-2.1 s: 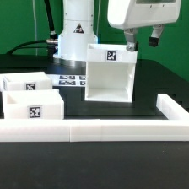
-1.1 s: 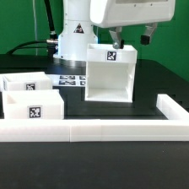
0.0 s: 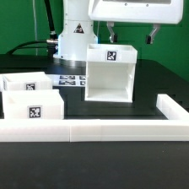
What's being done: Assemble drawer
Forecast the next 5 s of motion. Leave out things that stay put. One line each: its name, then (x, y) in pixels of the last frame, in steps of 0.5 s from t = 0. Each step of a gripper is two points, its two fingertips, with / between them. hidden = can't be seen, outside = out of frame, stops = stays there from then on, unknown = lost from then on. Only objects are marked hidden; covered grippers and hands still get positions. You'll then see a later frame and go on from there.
white drawer housing: (111, 73) (111, 73) (111, 73) (111, 73) (112, 74) (113, 78) (117, 85) (124, 89) (125, 88) (129, 86) (132, 85)
gripper: (117, 42)/(146, 43) (120, 53)/(146, 53) (125, 55)/(142, 56) (133, 56)/(134, 56) (133, 56)/(134, 56) (134, 59)/(136, 59) (142, 65)/(144, 65) (150, 68)/(152, 68) (153, 67)/(155, 67) (153, 68)/(155, 68) (156, 66)/(158, 66)

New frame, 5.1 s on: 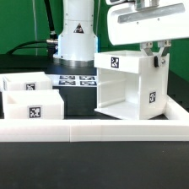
white drawer housing: (133, 84) (140, 87) (148, 90) (154, 92) stops
gripper: (156, 66)/(157, 66) (156, 65)/(157, 65) (162, 71)/(163, 71) (168, 79)/(169, 80) (168, 77)/(176, 79) (148, 48)/(175, 44) (137, 46)/(166, 41) (112, 54)/(147, 48) (93, 55)/(128, 49) (66, 61)/(101, 57) (60, 65)/(94, 62)

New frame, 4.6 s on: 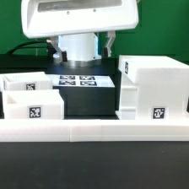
white drawer tray with knob: (33, 107) (33, 107) (33, 107) (33, 107) (33, 107) (33, 107) (33, 107) (33, 107) (38, 104) (43, 103) (53, 104)
gripper: (68, 61)/(102, 57) (55, 69)/(88, 66) (41, 81)/(74, 78) (39, 84)/(72, 81) (38, 101)/(70, 97) (37, 110)/(69, 107) (49, 109)/(60, 108) (54, 109)/(56, 108) (59, 105)/(61, 104) (61, 102)/(62, 102) (64, 103)/(66, 102)

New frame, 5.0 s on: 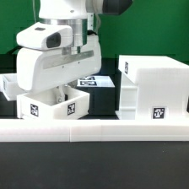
white drawer tray with knob: (53, 104) (60, 105) (67, 107) (75, 107) (85, 107) (90, 108) (95, 108) (99, 108) (104, 109) (109, 109) (104, 109)
gripper: (64, 103)/(66, 102) (61, 103)/(62, 103) (62, 103)/(62, 103) (64, 104)/(64, 103) (76, 104)/(76, 103) (78, 105)/(78, 105) (88, 105)/(87, 104) (87, 106)/(86, 105) (89, 107)/(89, 106) (93, 107)/(92, 106) (87, 107)/(86, 106)

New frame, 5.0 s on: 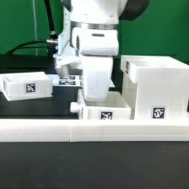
white drawer tray with knob: (104, 109) (97, 110) (102, 110) (106, 110) (108, 110) (109, 110) (109, 110) (111, 110) (112, 110) (113, 110) (114, 111)
gripper: (87, 107)/(86, 106) (83, 108)/(83, 107) (85, 108)/(85, 107) (91, 108)/(91, 107) (95, 108)/(95, 107) (94, 108)/(94, 108) (93, 108)/(93, 107) (95, 108)/(95, 107) (94, 108)/(94, 107) (96, 107)/(96, 107) (98, 108)/(98, 107)

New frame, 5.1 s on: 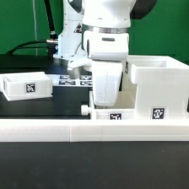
gripper: (100, 109)/(100, 108) (101, 109)/(101, 108) (98, 107)/(97, 98) (92, 94)/(91, 81) (82, 93)/(83, 80) (70, 106)/(69, 91) (72, 110)/(71, 96) (77, 114)/(77, 102) (77, 116)/(76, 105) (87, 117)/(87, 105) (84, 118)/(88, 104)

